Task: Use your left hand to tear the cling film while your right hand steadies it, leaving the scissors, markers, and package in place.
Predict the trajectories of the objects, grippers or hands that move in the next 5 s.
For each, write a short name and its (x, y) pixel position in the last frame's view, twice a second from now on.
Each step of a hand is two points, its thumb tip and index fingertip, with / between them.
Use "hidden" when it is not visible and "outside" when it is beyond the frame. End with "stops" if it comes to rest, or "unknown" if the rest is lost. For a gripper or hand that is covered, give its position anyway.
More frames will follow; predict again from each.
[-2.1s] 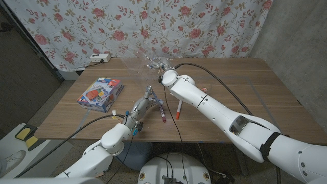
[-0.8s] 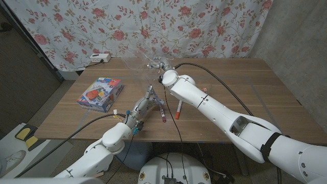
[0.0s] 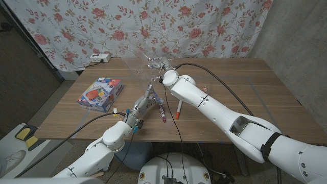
left robot hand: (151, 85)/(162, 101) (150, 84)/(162, 100) (152, 86)/(162, 100) (154, 87)/(162, 100) (157, 89)/(162, 99) (159, 91)/(163, 99) (160, 92)/(163, 99) (160, 92)/(162, 99) (160, 93)/(162, 99) (160, 93)/(163, 99) (157, 92)/(160, 97)

